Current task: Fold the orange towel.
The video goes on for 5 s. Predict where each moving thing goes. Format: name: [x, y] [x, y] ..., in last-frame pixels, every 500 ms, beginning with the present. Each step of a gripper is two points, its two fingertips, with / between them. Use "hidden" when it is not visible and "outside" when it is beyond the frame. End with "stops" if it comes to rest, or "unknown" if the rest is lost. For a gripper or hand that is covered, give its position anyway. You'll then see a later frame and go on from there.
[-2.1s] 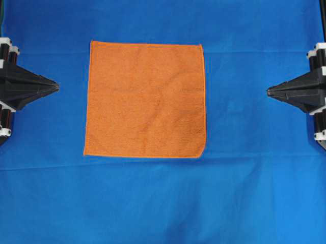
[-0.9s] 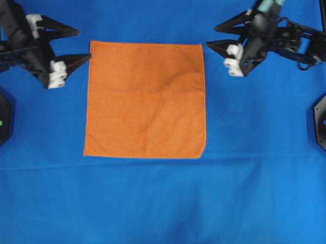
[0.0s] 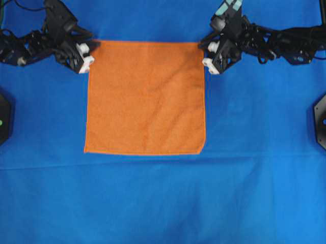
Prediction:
orange towel: [146, 98] [146, 96] [146, 95] [146, 103] [146, 116] [145, 123] stops
robot's left gripper: [93, 35]/[101, 45] [97, 42]/[99, 44] [94, 34]/[96, 36] [94, 50]/[95, 52] [93, 105]/[93, 107] [89, 138]/[89, 140] [94, 141]/[94, 144] [96, 126]/[95, 152] [94, 102]/[96, 127] [93, 91]/[98, 114] [93, 93]/[95, 102]
robot's right gripper: [197, 49]/[206, 37] [199, 47]/[204, 40] [201, 41]/[205, 34] [200, 54]/[204, 47] [200, 106]/[202, 97] [201, 136]/[202, 127] [200, 140]/[201, 131] [196, 146]/[200, 118] [196, 118]/[203, 91] [196, 113]/[204, 88] [196, 105]/[199, 96]

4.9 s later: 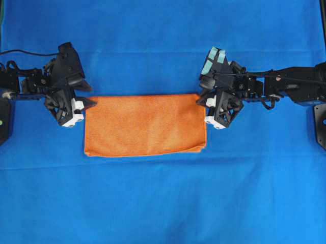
orange towel: [145, 125] [145, 124] [145, 113] [149, 100] [161, 85] [163, 71] [183, 77] [205, 84] [196, 90] [188, 95] [184, 95]
robot's left gripper: [92, 90]/[96, 104] [91, 97]/[92, 99] [88, 88]/[89, 90] [91, 95]/[91, 97] [128, 119]/[128, 122] [167, 134]/[167, 136] [193, 136]/[193, 138] [227, 142]/[226, 144] [182, 145]/[182, 147] [175, 146]/[175, 148] [172, 135]/[169, 164]
robot's right gripper: [196, 107]/[200, 93] [196, 104]/[199, 96] [200, 98]/[202, 88] [199, 92]/[202, 82] [189, 34]/[193, 25] [159, 8]/outside [175, 15]/[179, 5] [199, 20]/[204, 10] [176, 32]/[179, 22] [174, 37]/[178, 27] [171, 47]/[180, 18]

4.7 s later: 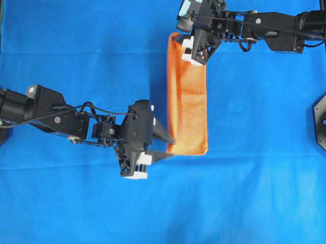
orange towel: [187, 95] [182, 96] [177, 96] [176, 97] [176, 97] [176, 97] [177, 96] [177, 94] [178, 92] [178, 90] [178, 103]
robot's left gripper: [176, 142]/[174, 156] [168, 130]/[165, 159] [130, 88]/[132, 116] [91, 67]/[94, 96] [91, 66]/[95, 95] [137, 36]/[146, 62] [149, 32]/[159, 52] [155, 39]/[158, 47] [156, 42]/[157, 45] [155, 36]/[156, 38] [154, 66]/[155, 69]
robot's right gripper: [171, 44]/[180, 19] [173, 48]/[182, 20] [196, 70]/[204, 37] [232, 94]/[238, 61] [230, 94]/[236, 61] [201, 52]/[213, 25] [194, 58]/[206, 35] [196, 50]/[200, 42] [196, 49]/[200, 41] [196, 43]/[200, 35] [198, 72]/[201, 63]

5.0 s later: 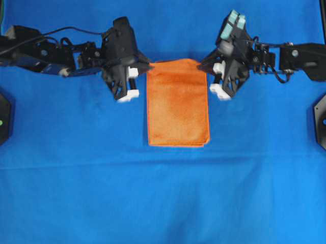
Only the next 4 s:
orange towel: [178, 103] [178, 113] [178, 116] stops
robot's left gripper: [154, 65]/[155, 68] [152, 111]/[152, 114] [153, 122]/[153, 125] [151, 110]/[150, 134] [116, 97]/[114, 125] [68, 87]/[65, 117] [52, 90]/[49, 119] stops
robot's right gripper: [198, 71]/[201, 63] [202, 115]/[203, 105] [202, 122]/[204, 113] [199, 137]/[203, 111] [220, 125]/[222, 92] [266, 116]/[266, 82] [270, 116]/[271, 85] stops

